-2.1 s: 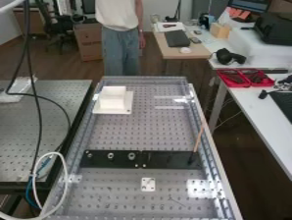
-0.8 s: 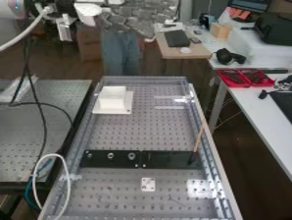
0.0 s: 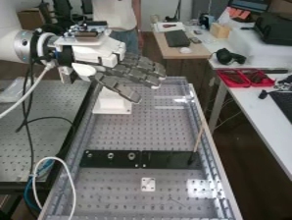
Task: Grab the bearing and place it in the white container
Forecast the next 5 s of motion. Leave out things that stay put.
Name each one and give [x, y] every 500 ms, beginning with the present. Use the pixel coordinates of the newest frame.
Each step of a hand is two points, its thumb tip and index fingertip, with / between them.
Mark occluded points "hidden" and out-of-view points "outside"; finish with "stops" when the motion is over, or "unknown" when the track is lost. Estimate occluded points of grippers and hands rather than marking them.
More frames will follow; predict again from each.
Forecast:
white and grey robot hand: [142, 59]/[165, 70] [141, 97]/[159, 113] [139, 115]/[158, 133] [138, 134]/[157, 154] [138, 144]/[157, 164] [138, 148]/[157, 168] [139, 151]/[157, 172] [138, 153]/[156, 174] [138, 154]/[156, 175] stops
human hand, in black glove on the left: outside [122, 10]/[130, 8] [123, 17]/[132, 16] [124, 25]/[133, 23] [125, 28]/[134, 28] [125, 30]/[134, 30] [125, 31]/[134, 31] stops

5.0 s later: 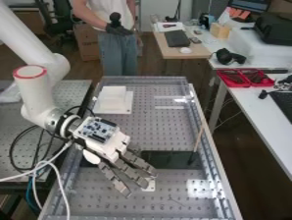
white and grey robot hand: [138, 155]/[156, 176] [139, 154]/[157, 175] [139, 154]/[157, 175] [139, 153]/[158, 174] [140, 153]/[158, 174] [139, 153]/[158, 174] [140, 152]/[159, 173] [141, 151]/[160, 172] [143, 143]/[164, 162] [143, 124]/[164, 138] [138, 98]/[157, 105]
human hand, in black glove on the left: [125, 32]/[134, 33] [125, 32]/[134, 33] [125, 32]/[134, 33] [125, 32]/[134, 33] [125, 32]/[134, 33] [125, 32]/[134, 33] [125, 33]/[134, 34] [126, 32]/[134, 33] [126, 29]/[135, 28] [124, 24]/[133, 22] [123, 18]/[131, 16]
human hand, bare on the right: [138, 44]/[140, 48] [138, 44]/[140, 48] [138, 44]/[140, 48] [138, 44]/[140, 48] [138, 44]/[140, 48] [138, 44]/[140, 48] [138, 44]/[140, 48] [138, 44]/[140, 48] [138, 44]/[140, 48] [135, 44]/[137, 48] [130, 43]/[132, 47]

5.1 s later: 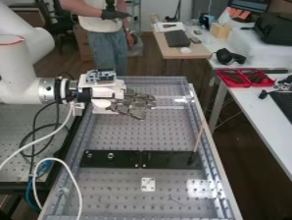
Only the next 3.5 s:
white and grey robot hand: [136, 93]/[155, 99] [133, 86]/[150, 90] [129, 79]/[144, 82] [127, 82]/[143, 83] [128, 80]/[144, 82] [137, 76]/[156, 79] [150, 63]/[173, 70] [163, 57]/[190, 67]
human hand, in black glove on the left: [123, 17]/[131, 15] [121, 17]/[129, 15] [120, 16]/[127, 15] [119, 17]/[127, 15] [119, 12]/[127, 9] [124, 5]/[133, 3] outside outside
human hand, bare on the right: [129, 43]/[131, 47] [127, 42]/[129, 46] [125, 41]/[127, 45] [124, 41]/[127, 45] [126, 42]/[128, 45] [144, 39]/[149, 40] [163, 39]/[171, 39] [168, 39]/[177, 38]

